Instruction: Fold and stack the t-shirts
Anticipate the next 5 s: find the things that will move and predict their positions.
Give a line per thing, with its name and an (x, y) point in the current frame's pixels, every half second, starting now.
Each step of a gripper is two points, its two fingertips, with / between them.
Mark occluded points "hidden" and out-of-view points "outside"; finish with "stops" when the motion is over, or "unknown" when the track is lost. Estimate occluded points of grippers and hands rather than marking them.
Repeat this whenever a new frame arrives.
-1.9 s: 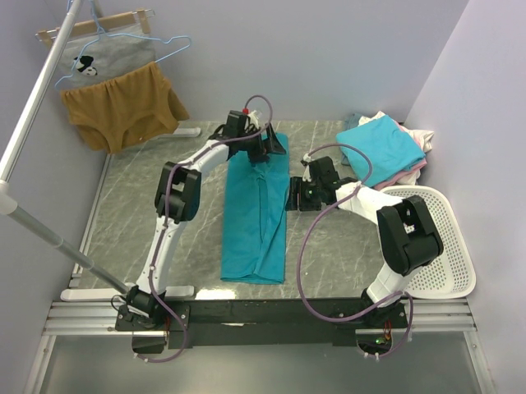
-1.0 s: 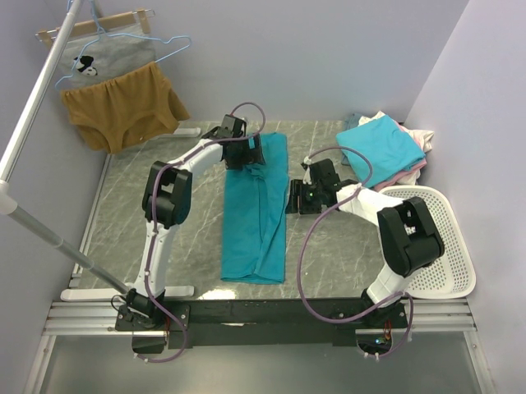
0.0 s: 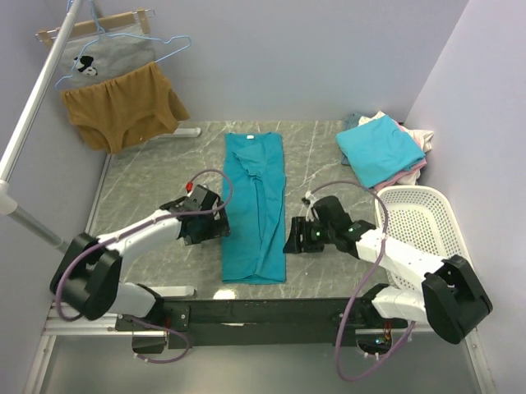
teal t-shirt: (254, 209) (254, 209) (254, 209) (254, 209) (254, 209) (254, 210) (254, 211) (254, 209) (255, 202) (254, 190) (252, 182)
robot's left gripper: (201, 241)/(227, 233) (201, 251)/(227, 243) (205, 268)/(232, 260) (218, 273)/(228, 269) (223, 273)/(223, 273) (211, 274)/(236, 265) (219, 274)/(225, 272) (222, 275)/(222, 274) (229, 250)/(229, 250) (225, 215)/(225, 215) (226, 198)/(226, 198)
robot's right gripper: (283, 250)/(296, 250) (279, 267)/(288, 267) (279, 273)/(289, 274) (277, 271)/(281, 271) (286, 271)/(287, 271) (279, 271)/(294, 273) (275, 277)/(278, 277) (279, 276)/(279, 276) (278, 254)/(278, 254) (282, 219)/(282, 219) (275, 194)/(283, 195)

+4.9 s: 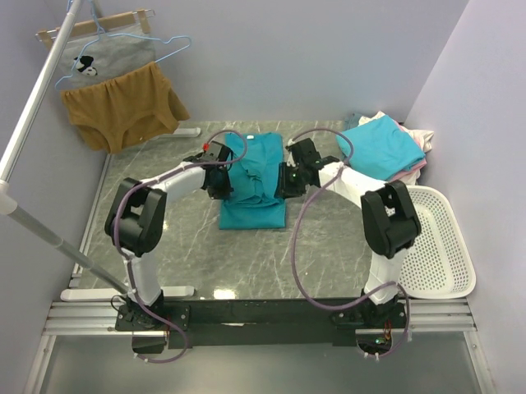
robot's left gripper: (227, 198)/(227, 198) (213, 180)/(221, 177) (228, 207)/(229, 207) (234, 202)/(236, 201) (235, 190)/(237, 189) (228, 168)/(231, 167) (232, 188)/(236, 187) (235, 199)/(237, 198) (236, 186)/(238, 186) (231, 190)/(234, 190) (206, 180)/(231, 174)
robot's right gripper: (276, 197)/(282, 197) (281, 184)/(291, 185) (264, 204)/(274, 204) (263, 206)/(273, 206) (260, 195)/(269, 195) (261, 176)/(271, 177) (268, 178)/(278, 179) (265, 188)/(275, 188) (262, 186)/(272, 187) (265, 187)/(275, 188) (282, 177)/(294, 178)

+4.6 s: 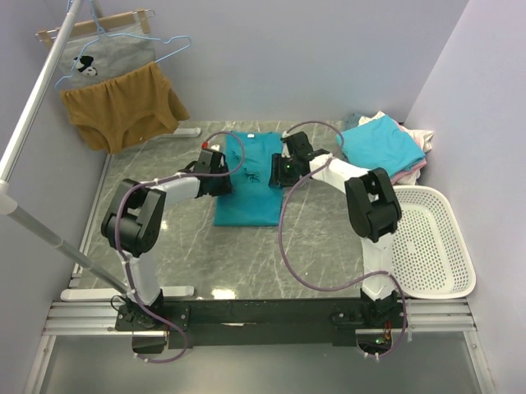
teal t-shirt: (250, 181) (250, 181) (250, 181) (250, 181) (250, 181) (252, 182) (255, 204) (256, 200) (255, 183) (259, 163) (260, 159)
robot's left gripper: (226, 191)/(233, 189) (204, 187)/(228, 181) (199, 215)/(223, 207) (211, 221)/(231, 213) (216, 221)/(228, 216) (223, 220)/(223, 220) (232, 247)/(232, 247) (230, 217)/(230, 217) (232, 167)/(232, 167) (238, 152)/(238, 151) (217, 141)/(235, 133)
robot's right gripper: (270, 185)/(281, 185) (283, 187)/(295, 188) (284, 212)/(295, 214) (274, 216)/(285, 218) (267, 218)/(276, 220) (272, 220)/(272, 220) (275, 249)/(275, 249) (275, 226)/(275, 226) (273, 181)/(275, 181) (276, 152)/(282, 154) (279, 141)/(290, 144)

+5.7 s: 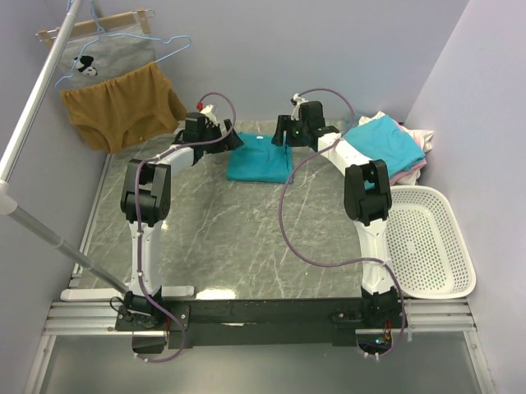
teal t-shirt: (260, 158) (259, 160) (258, 166) (257, 206) (256, 222) (256, 223) (256, 223) (256, 223) (257, 224) (257, 217) (257, 217)
robot's left gripper: (224, 147)/(243, 143) (224, 156)/(242, 153) (236, 166)/(237, 166) (234, 206)/(236, 206) (210, 207)/(229, 203) (218, 205)/(233, 202) (226, 202)/(234, 200) (233, 203)/(233, 203) (236, 192)/(236, 192) (242, 184)/(242, 184) (242, 185)/(242, 185)
robot's right gripper: (272, 142)/(287, 142) (279, 150)/(293, 152) (278, 169)/(279, 169) (277, 211)/(281, 213) (283, 212)/(295, 213) (279, 204)/(290, 205) (279, 203)/(284, 203) (278, 206)/(279, 206) (286, 201)/(287, 201) (284, 201)/(293, 201) (283, 203)/(293, 204)

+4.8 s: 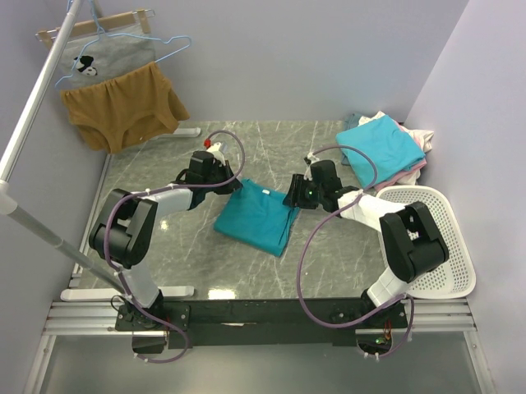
teal t-shirt: (257, 217) (259, 216) (264, 215) (265, 203) (263, 197) (263, 196) (262, 198) (264, 203) stops
robot's left gripper: (242, 185)/(242, 185) (244, 187)/(244, 187) (245, 185)/(245, 185) (256, 165)/(256, 165) (248, 166)/(265, 164) (236, 156)/(256, 154) (249, 173)/(265, 170) (242, 185)/(259, 181) (242, 181)/(260, 179) (236, 203)/(255, 200) (246, 170)/(265, 168)
robot's right gripper: (284, 202)/(294, 203) (286, 208)/(286, 208) (291, 197)/(291, 197) (299, 197)/(299, 197) (297, 188)/(306, 190) (289, 174)/(300, 176) (272, 206)/(282, 209) (285, 202)/(297, 204) (274, 218)/(286, 219) (281, 223)/(293, 225) (269, 203)/(281, 204)

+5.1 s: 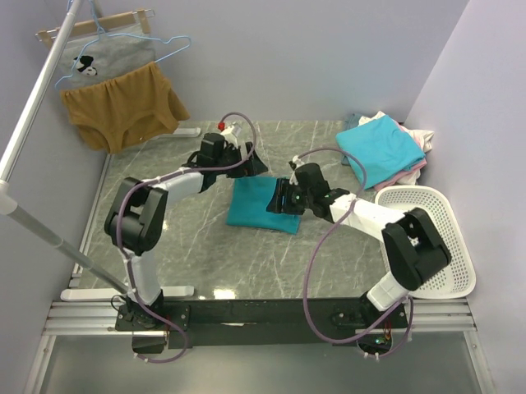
teal t-shirt: (264, 203) (264, 203) (262, 201) (262, 201) (262, 201) (262, 201) (262, 201) (263, 196) (272, 184) (349, 140) (363, 118)
robot's left gripper: (248, 171)/(267, 169) (242, 182)/(260, 179) (239, 166)/(257, 165) (248, 218)/(266, 218) (238, 222)/(258, 222) (220, 203)/(243, 200) (220, 211)/(241, 207) (233, 205)/(251, 201) (233, 208)/(250, 204) (233, 203)/(251, 200) (234, 203)/(252, 199)
robot's right gripper: (267, 209)/(279, 210) (270, 228)/(282, 230) (271, 201)/(284, 202) (273, 185)/(285, 187) (283, 179)/(296, 181) (294, 193)/(307, 196) (287, 203)/(298, 206) (267, 203)/(272, 205) (286, 181)/(286, 181) (369, 120)/(369, 120) (375, 115)/(375, 115)

